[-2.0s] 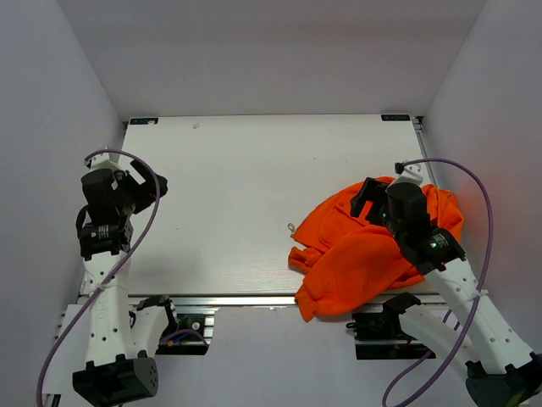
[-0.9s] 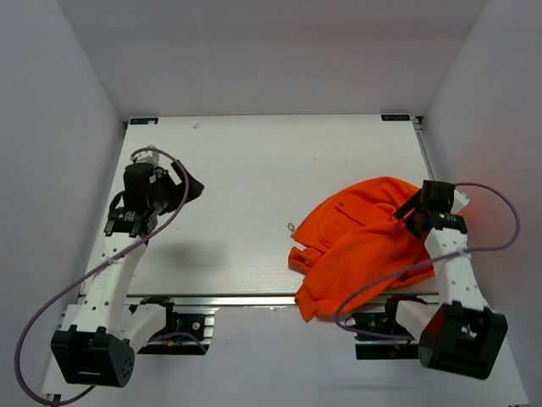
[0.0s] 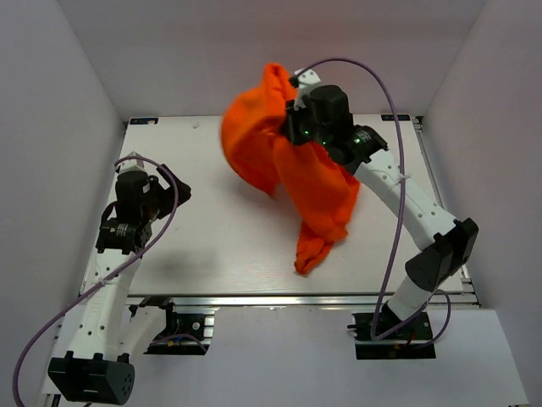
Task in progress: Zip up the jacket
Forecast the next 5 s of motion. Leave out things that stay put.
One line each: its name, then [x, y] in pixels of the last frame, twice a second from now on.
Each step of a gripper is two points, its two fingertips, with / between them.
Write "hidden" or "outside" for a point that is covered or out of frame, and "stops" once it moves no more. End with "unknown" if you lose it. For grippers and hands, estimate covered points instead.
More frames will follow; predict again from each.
orange jacket: [295, 161] [261, 215] [262, 220] [263, 221] [263, 221] [263, 221] [267, 221] [271, 217] [267, 177] [267, 204] [286, 219]
robot's left gripper: [163, 202]/[186, 187] [132, 198]/[157, 177] [174, 195]/[199, 182] [227, 205]/[253, 206] [240, 211]/[263, 213] [259, 203]/[259, 203] [227, 175]/[227, 175] [227, 168]/[227, 168] [181, 64]/[181, 64] [215, 28]/[215, 28] [246, 127]/[269, 118]
robot's right gripper: [285, 128]/[287, 127] [336, 217]/[359, 216] [330, 208]/[358, 206] [285, 212]/[312, 205] [277, 204]/[298, 201] [298, 195]/[298, 195] [347, 201]/[347, 201] [338, 190]/[338, 190] [394, 131]/[394, 131] [359, 92]/[359, 92] [305, 143]/[326, 146]

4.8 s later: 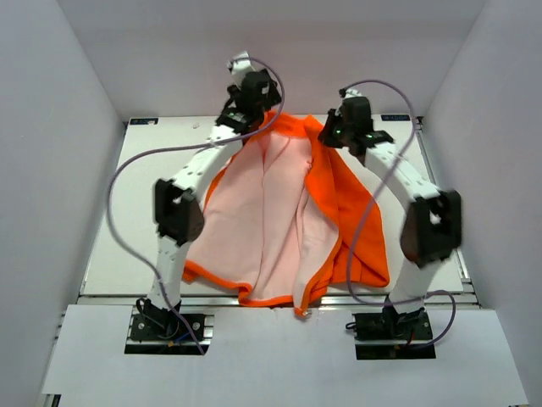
orange jacket: [286, 217] [284, 222] [283, 224] [285, 221] [286, 220] [286, 221] [286, 221] [286, 221] [282, 209] [280, 202] [287, 202]
robot's left gripper: [250, 100]/[270, 90] [239, 129]/[264, 121] [207, 226]/[231, 215] [209, 245]/[232, 234] [209, 246]/[233, 235] [208, 239]/[232, 229] [186, 244]/[209, 227] [173, 265]/[191, 243] [182, 242]/[184, 240] [183, 206]/[184, 206] [283, 255]/[289, 258]
robot's right gripper: [319, 137]/[322, 137] [306, 147]/[331, 142] [274, 184]/[294, 169] [327, 173]/[327, 173] [337, 165]/[337, 165] [279, 177]/[298, 176] [296, 192]/[317, 188] [311, 255]/[333, 254] [300, 224]/[322, 225] [318, 213]/[342, 217] [342, 227]/[367, 235]

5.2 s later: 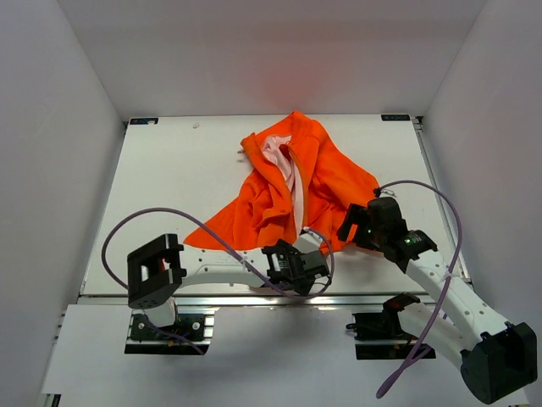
orange jacket: [290, 203] [286, 203] [283, 203] [281, 204] [284, 205] [302, 215] stops
robot's left gripper: [277, 267]/[301, 280] [263, 227]/[292, 232] [215, 202]/[238, 190] [225, 186]/[242, 173] [249, 193]/[267, 187] [291, 200]/[316, 202] [211, 209]/[237, 199] [177, 195]/[196, 177] [165, 209]/[180, 189] [186, 203]/[204, 186] [218, 189]/[238, 176]
robot's right gripper: [338, 233]/[363, 239] [326, 240]/[350, 240] [306, 237]/[326, 229] [283, 234]/[303, 222] [298, 231]/[322, 226] [313, 250]/[335, 246] [271, 268]/[293, 253] [198, 261]/[216, 240] [210, 253]/[210, 253] [235, 226]/[235, 226] [291, 243]/[291, 243]

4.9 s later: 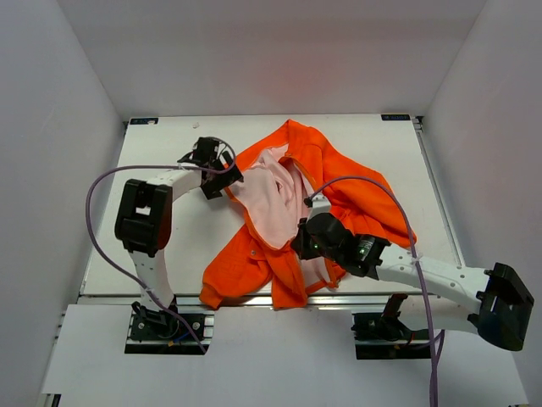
orange jacket: [302, 215] [302, 215] [293, 209] [284, 208] [283, 208] [283, 208] [279, 209] [275, 212] stops
robot's left gripper: [220, 194]/[240, 181] [224, 177]/[225, 176] [195, 143]/[195, 143] [199, 121]/[199, 121] [225, 137]/[248, 130] [252, 161]/[278, 156] [259, 244]/[282, 241] [230, 241]/[256, 238] [205, 224]/[233, 215] [188, 241]/[215, 228] [206, 241]/[233, 231]
robot's right gripper: [292, 244]/[292, 244] [296, 243]/[296, 243] [270, 260]/[270, 260] [274, 240]/[274, 240] [301, 252]/[316, 255] [310, 248]/[335, 248] [305, 277]/[330, 271] [290, 260]/[316, 252] [279, 216]/[303, 211] [231, 251]/[250, 238] [260, 253]/[281, 242]

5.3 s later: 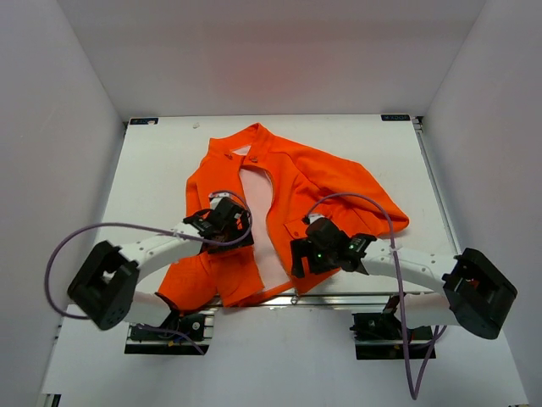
orange jacket: [273, 214] [273, 204] [274, 192] [274, 181] stops
robot's left gripper: [223, 246]/[249, 240] [224, 203]/[247, 194] [227, 195]/[252, 190] [235, 222]/[261, 232] [228, 233]/[248, 242] [240, 232]/[240, 232] [254, 219]/[254, 219] [247, 270]/[264, 279] [248, 247]/[275, 252] [233, 241]/[258, 236] [237, 237]/[262, 233]
robot's right gripper: [292, 272]/[315, 266] [277, 234]/[300, 232] [285, 223]/[307, 220] [301, 240]/[324, 237] [302, 244]/[324, 240] [303, 248]/[325, 245] [300, 255]/[322, 251] [298, 254]/[320, 251] [289, 249]/[312, 241] [281, 253]/[298, 246] [289, 251]/[290, 250]

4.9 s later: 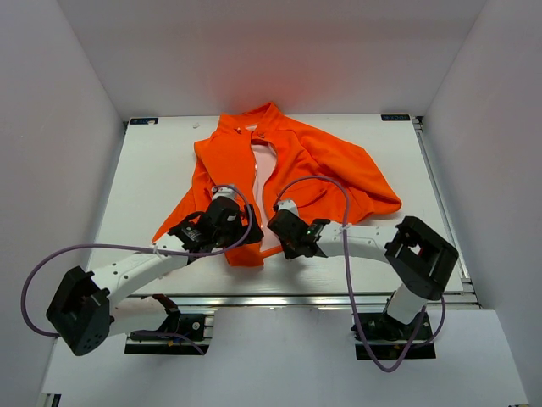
robot's left gripper: [236, 237]/[261, 234] [257, 233]/[280, 231] [285, 230]/[289, 229] [290, 231]/[290, 231] [290, 234]/[290, 234] [290, 233]/[290, 233] [289, 235]/[290, 235] [258, 250]/[276, 248] [253, 259]/[265, 258] [255, 259]/[255, 259] [259, 246]/[260, 246]
robot's right gripper: [289, 250]/[290, 250] [288, 241]/[289, 241] [286, 247]/[286, 246] [279, 251]/[295, 245] [288, 248]/[300, 244] [285, 245]/[294, 242] [288, 244]/[288, 244] [300, 248]/[300, 248] [301, 249]/[301, 249] stops

